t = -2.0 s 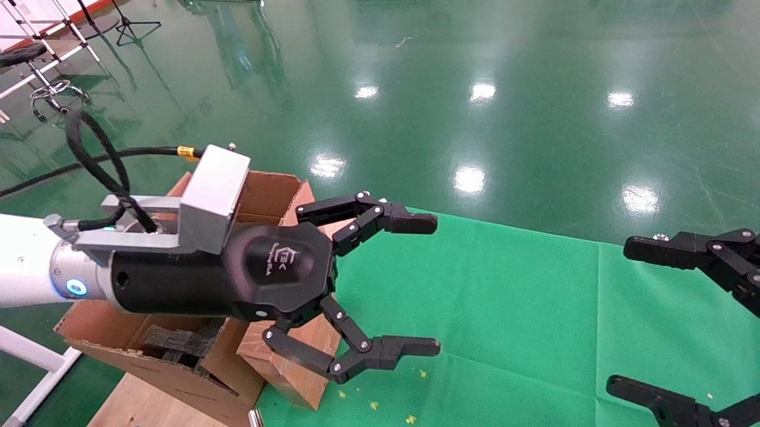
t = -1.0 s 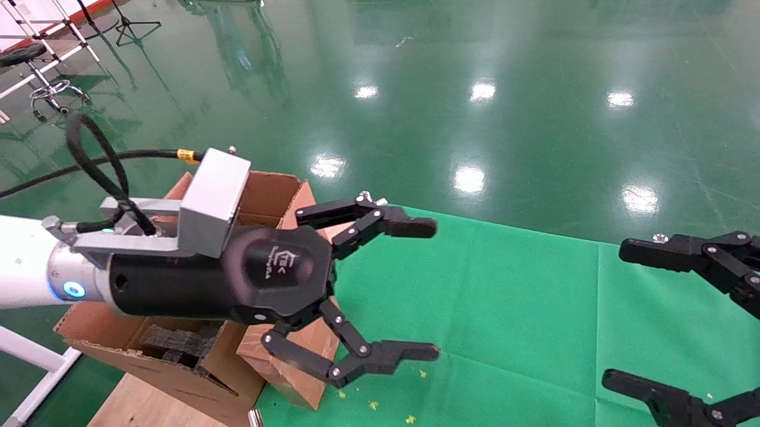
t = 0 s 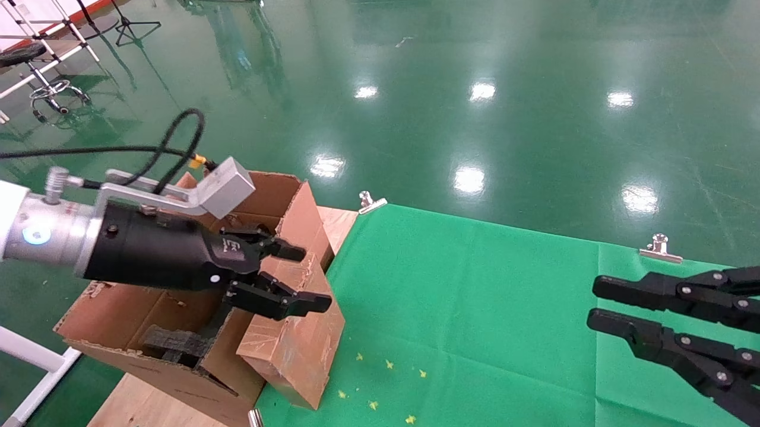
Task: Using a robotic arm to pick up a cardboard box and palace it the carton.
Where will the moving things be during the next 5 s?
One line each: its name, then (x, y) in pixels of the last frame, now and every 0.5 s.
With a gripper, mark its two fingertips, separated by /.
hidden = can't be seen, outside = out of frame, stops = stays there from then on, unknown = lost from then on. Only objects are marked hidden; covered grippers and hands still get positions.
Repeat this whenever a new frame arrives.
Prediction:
small taped cardboard box: (293, 329) (293, 329) (293, 329) (293, 329) (293, 329) (302, 334) (283, 178) (190, 126) (143, 212) (146, 245) (160, 262)
robot's left gripper: (322, 309)/(309, 260) (310, 300)/(284, 269) (305, 334)/(276, 305) (307, 346)/(277, 317) (306, 341)/(281, 318) (304, 333)/(290, 320) (297, 218)/(290, 215) (178, 135)/(172, 133) (135, 206)/(130, 204) (135, 237)/(130, 235) (151, 255)/(147, 254)
robot's right gripper: outside (754, 425)/(755, 412) (754, 422)/(755, 414) (754, 426)/(756, 411) outside outside outside stops

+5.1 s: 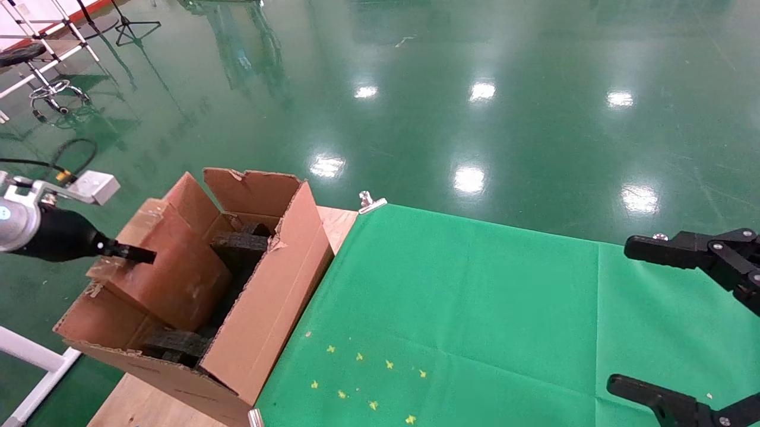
small taped cardboard box: (163, 266) (171, 274) (179, 282) (188, 291) (190, 292) (189, 291) (196, 297) (204, 306) (213, 314) stops
robot's left gripper: (155, 260)/(151, 258) (169, 276)/(166, 275) (185, 289)/(182, 287) (192, 297)/(189, 296) (194, 300)/(190, 298) (194, 296)/(184, 292) (201, 282)/(178, 274) (237, 222)/(207, 223) (268, 181)/(246, 199) (292, 181)/(271, 190) (337, 194)/(318, 182)

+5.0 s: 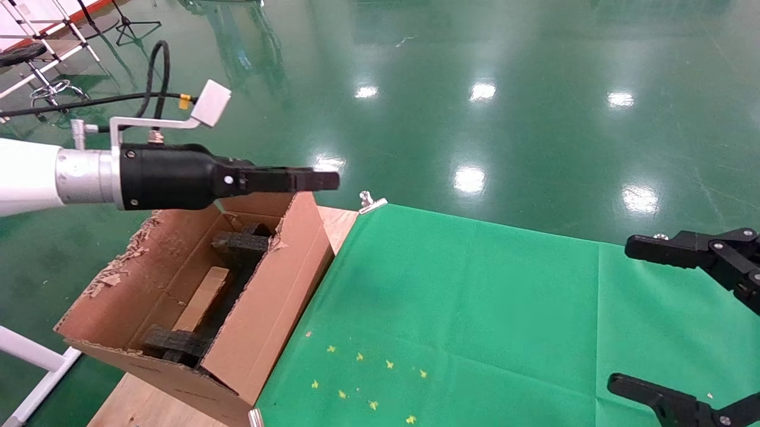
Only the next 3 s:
robot's left gripper: (337, 194)/(318, 182) (379, 228)/(365, 190) (417, 305)/(413, 226) (438, 398)/(444, 276) (436, 386)/(441, 270) (435, 381)/(439, 267) (435, 380)/(439, 266)

